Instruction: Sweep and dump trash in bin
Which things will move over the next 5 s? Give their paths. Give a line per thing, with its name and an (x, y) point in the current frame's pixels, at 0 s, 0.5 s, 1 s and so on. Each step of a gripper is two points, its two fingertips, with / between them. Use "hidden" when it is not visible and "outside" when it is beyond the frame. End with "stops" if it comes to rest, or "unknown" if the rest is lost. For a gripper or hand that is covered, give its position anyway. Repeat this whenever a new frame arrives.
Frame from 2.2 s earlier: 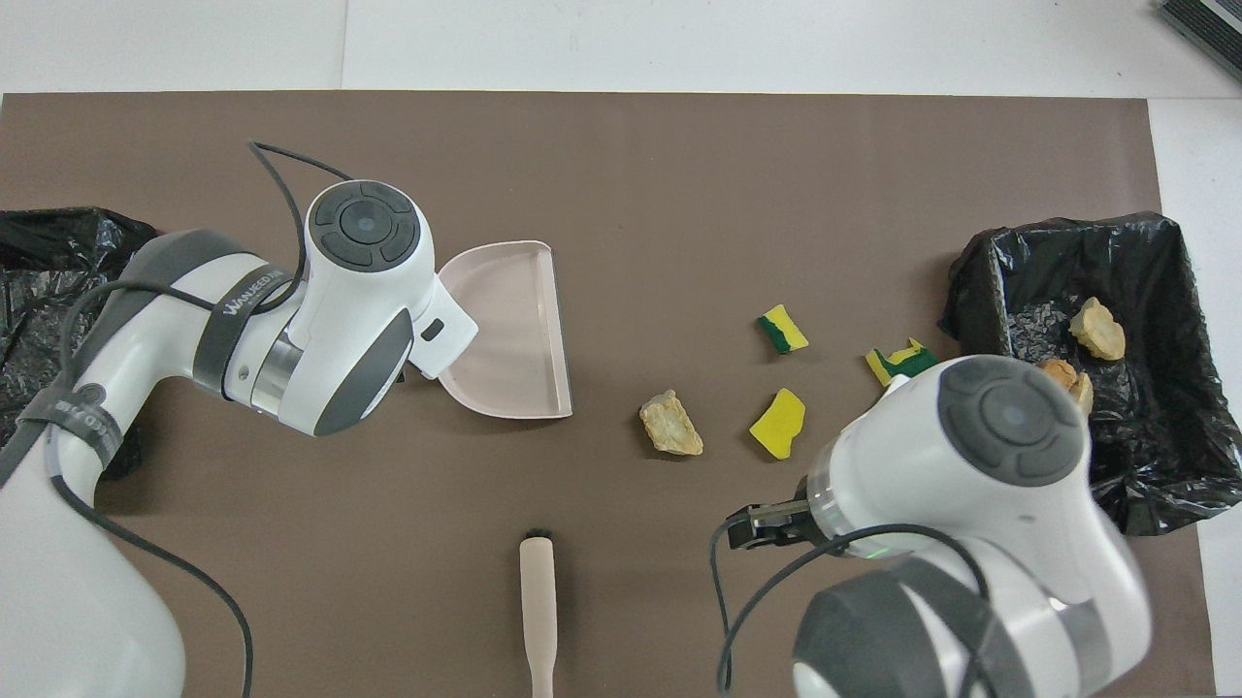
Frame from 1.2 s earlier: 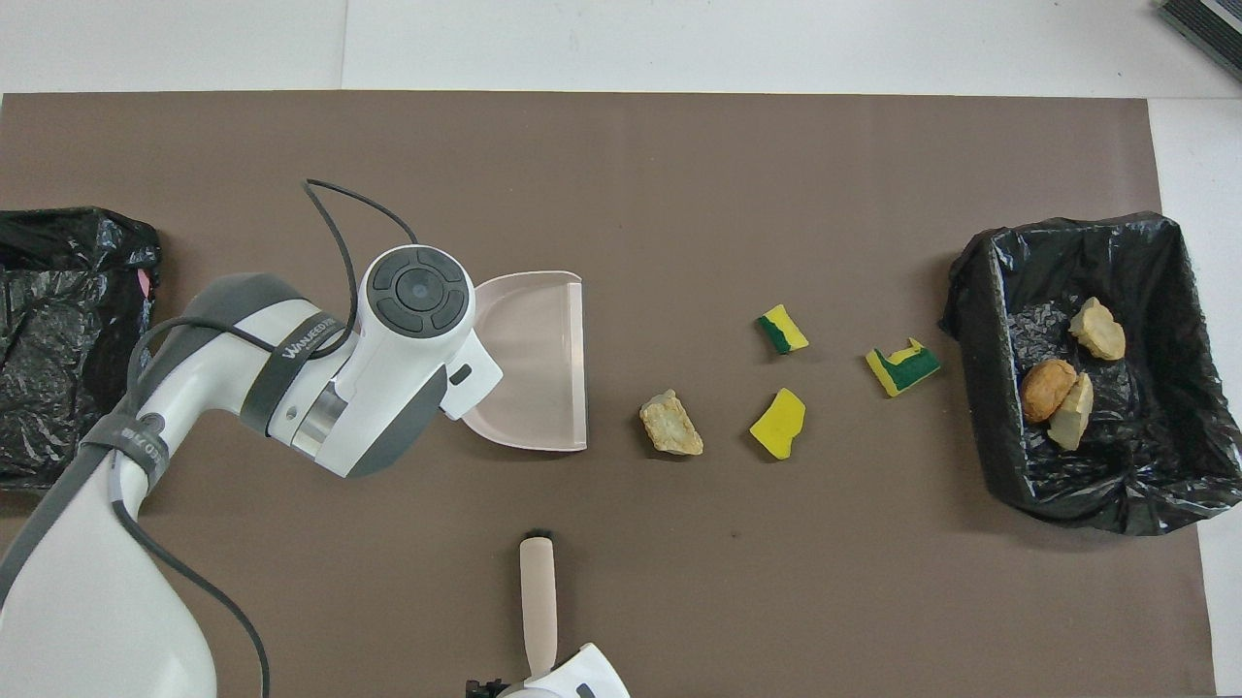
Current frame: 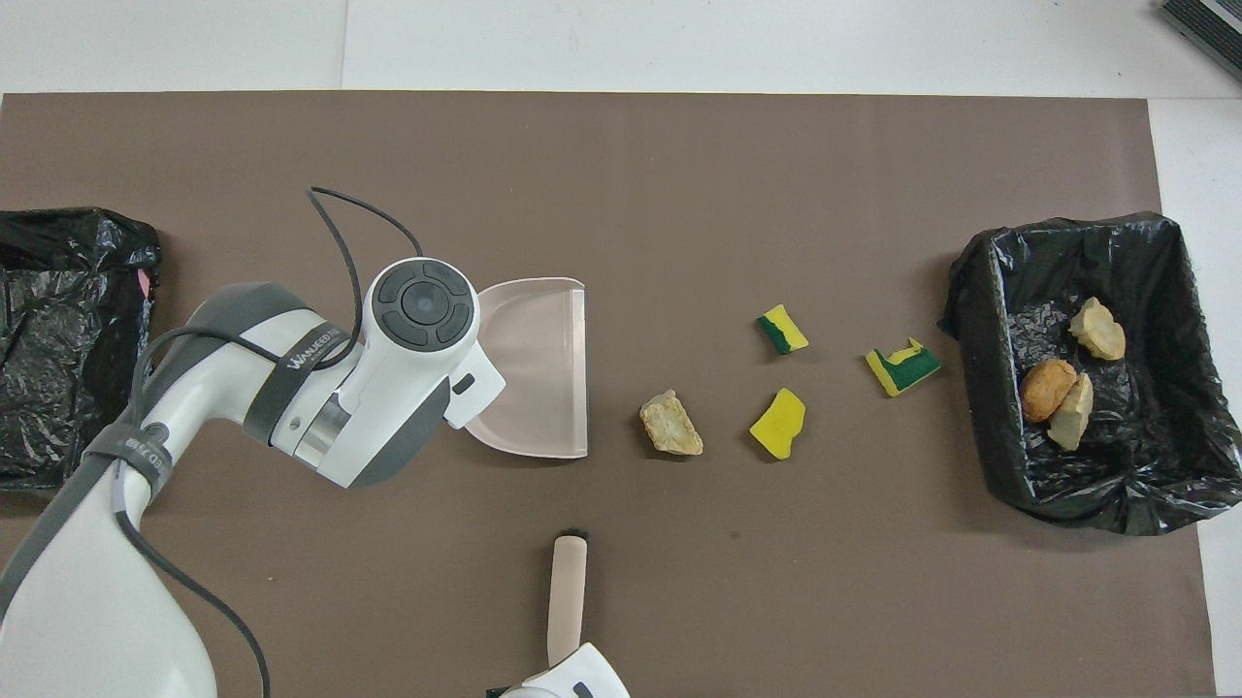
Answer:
beige dustpan: (508, 368) (510, 370) (522, 383) (531, 394) stops
beige hand brush: (563, 632) (668, 584) (777, 502) (872, 431) (929, 404) (908, 419) (790, 432) (683, 438) (583, 443) (669, 460) (760, 534)
tan bread chunk: (671, 425) (671, 425) (671, 425) (671, 425) (671, 425) (671, 425) (671, 425) hidden hidden (590, 440) (588, 442)
small yellow-green sponge piece: (782, 330) (782, 330) (782, 330) (782, 330) (782, 330) (782, 330) (718, 336) (634, 341) (555, 345) stops
green-topped yellow sponge piece: (902, 366) (902, 366) (902, 366) (902, 366) hidden hidden (765, 376) (668, 388) (552, 401) (577, 401) (578, 401)
yellow sponge piece: (778, 423) (778, 423) (778, 423) (778, 423) (778, 423) (778, 423) (746, 432) hidden hidden hidden (689, 465)
robot's left gripper: (412, 374)/(413, 350) (413, 375)/(414, 351) (424, 385)/(425, 361) (433, 408)/(433, 384) stops
robot's right gripper: (567, 696)/(547, 695) (663, 647)/(642, 642) (791, 558)/(769, 554) (898, 450)/(877, 451) (944, 427)/(922, 431) (926, 437)/(906, 442) (796, 455)/(777, 460) (696, 468)/(678, 472) (591, 482)/(571, 482) (667, 498)/(646, 497) (772, 572)/(751, 570)

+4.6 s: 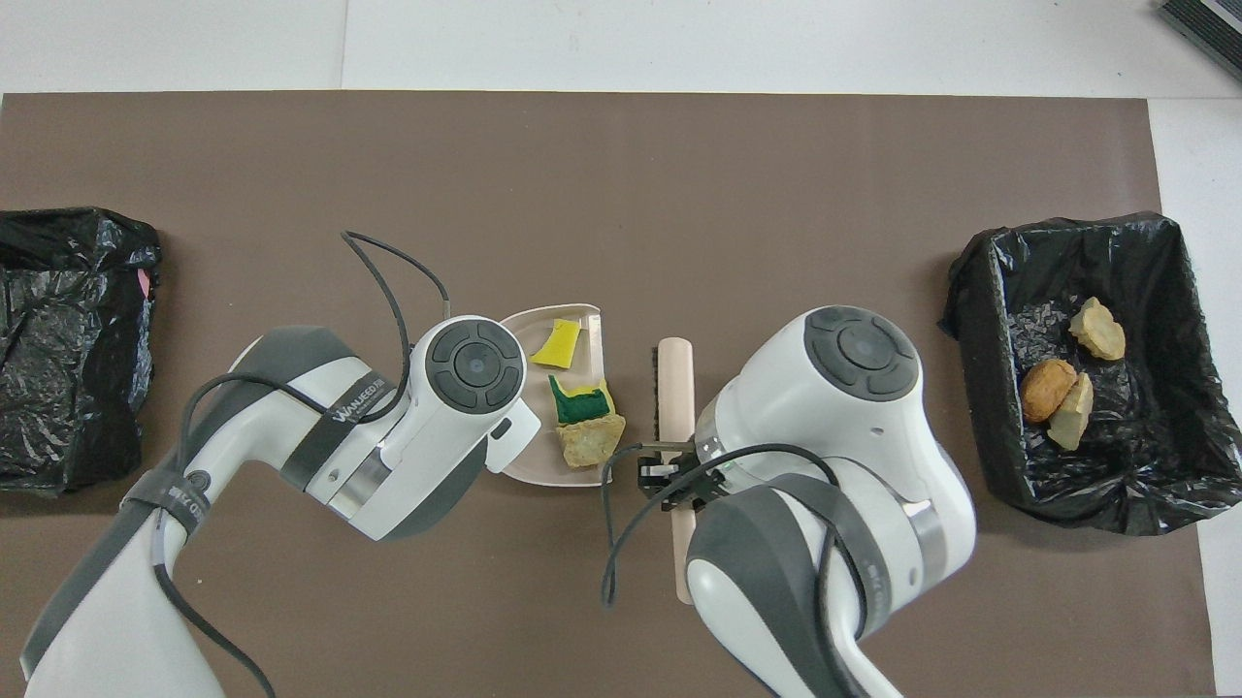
beige dustpan: (534, 397) (532, 399) (526, 415) (526, 415) (526, 415) (517, 411) (478, 395) (387, 371) (222, 349) (55, 334) (0, 325)
beige hand brush: (679, 461) (770, 542) (731, 549) (625, 532) (587, 523) (653, 521) (686, 523) (620, 561) (564, 598) stops
tan bread chunk: (590, 440) (588, 442) (582, 461) hidden hidden hidden (415, 392) (349, 379) (178, 365) (37, 363) hidden
small yellow-green sponge piece: (557, 345) (557, 345) (557, 362) (553, 357) (553, 355) (547, 351) (512, 331) (425, 300) (258, 272) (115, 258) hidden
green-topped yellow sponge piece: (580, 401) (578, 401) (576, 418) (536, 398) (518, 389) (512, 388) (469, 372) (372, 346) (209, 328) (72, 320) hidden
yellow sponge piece: hidden (689, 465) (689, 465) (600, 448) (553, 441) (542, 439) (505, 427) (418, 408) (259, 390) (122, 380) hidden
robot's left gripper: (434, 410)/(433, 386) (432, 411)/(432, 386) (427, 421)/(429, 396) (427, 422)/(428, 398) (427, 422)/(428, 397) (424, 421)/(426, 397) (379, 399)/(381, 373) (272, 376)/(274, 347) (110, 377)/(108, 346) outside outside
robot's right gripper: (685, 502)/(663, 500) (777, 582)/(756, 579) (734, 590)/(715, 586) (622, 566)/(603, 561) (557, 569)/(538, 565) (664, 568)/(643, 567) (715, 563)/(693, 563) (631, 611)/(609, 611) (587, 643)/(550, 643) (628, 606)/(546, 603) (751, 527)/(657, 535)

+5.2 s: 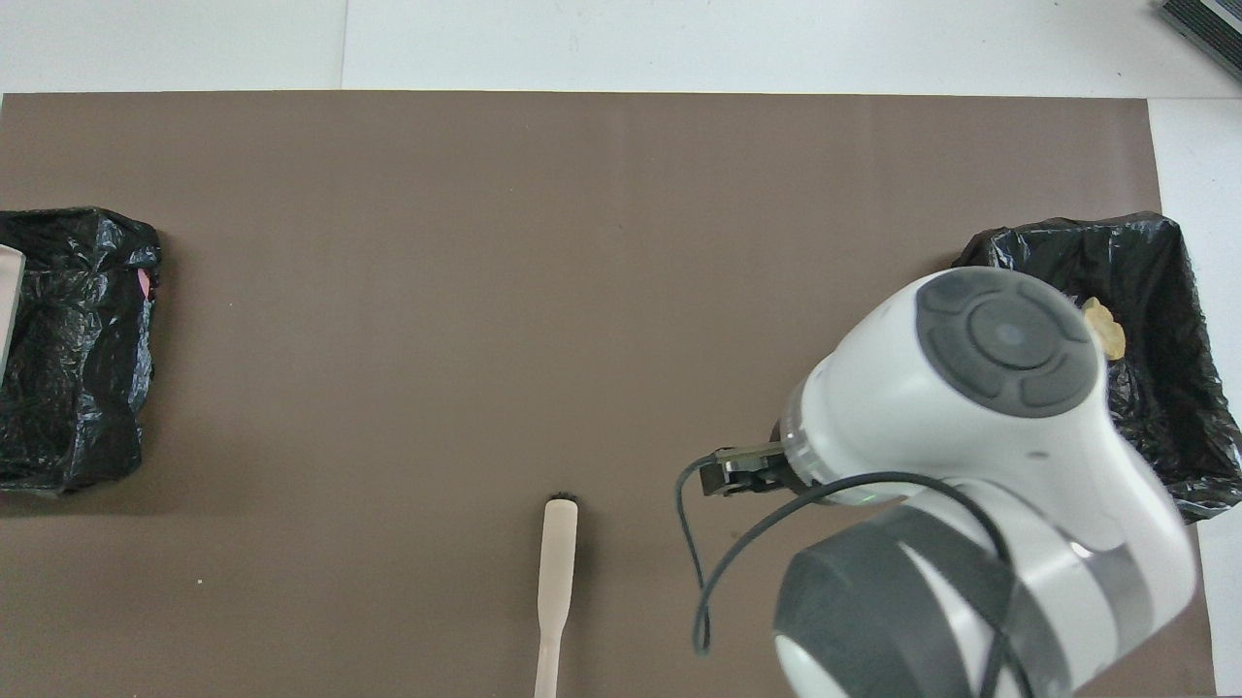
beige dustpan: (0, 320) hidden hidden hidden hidden (80, 301) (315, 301) (483, 313) (531, 290) (553, 278) (555, 277)
robot's left gripper: outside outside outside outside outside outside (182, 363)/(166, 339) (422, 397)/(398, 385) (522, 378)/(496, 376) (567, 353)/(544, 354) (583, 345)/(537, 347)
robot's right gripper: (822, 474)/(726, 485) (1033, 373)/(936, 396) (1162, 348)/(1059, 363) (1189, 339)/(1087, 340) (1182, 339)/(1080, 340) stops

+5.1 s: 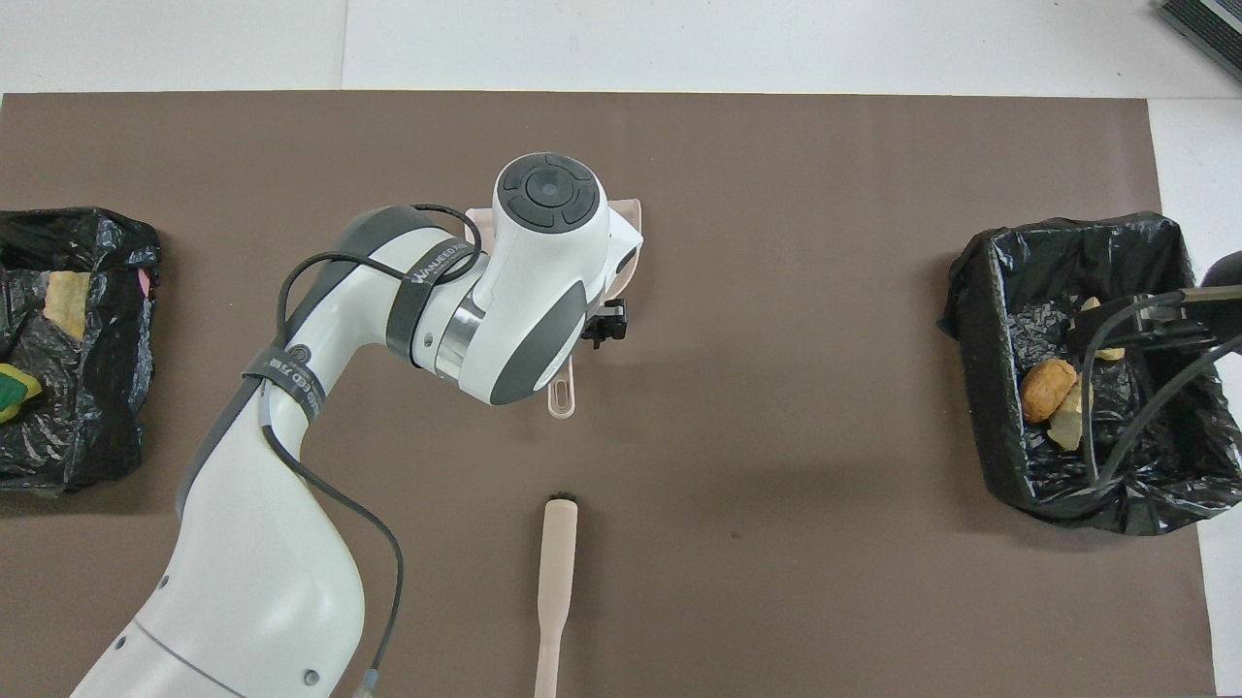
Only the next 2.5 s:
robot's left gripper: (590, 339)/(529, 341) (456, 313)/(363, 321) (160, 362)/(43, 359) (117, 366)/outside (106, 352)/outside (104, 353)/outside
robot's right gripper: (1178, 338)/(1076, 340) (1178, 338)/(1076, 340) (1178, 338)/(1076, 340) (1178, 339)/(1076, 341) (1184, 385)/(1081, 387) (1181, 382)/(1079, 384)

